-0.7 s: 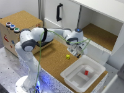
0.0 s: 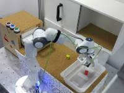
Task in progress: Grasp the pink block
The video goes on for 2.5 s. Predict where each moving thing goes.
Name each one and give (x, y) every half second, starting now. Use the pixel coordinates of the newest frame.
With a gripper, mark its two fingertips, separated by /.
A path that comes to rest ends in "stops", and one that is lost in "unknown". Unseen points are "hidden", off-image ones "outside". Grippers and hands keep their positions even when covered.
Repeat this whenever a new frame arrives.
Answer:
gripper: (94, 66)/(89, 62) (94, 69)/(88, 65) (91, 71)/(85, 67) (91, 70)/(84, 67) (91, 71)/(83, 69) (91, 71)/(83, 70)

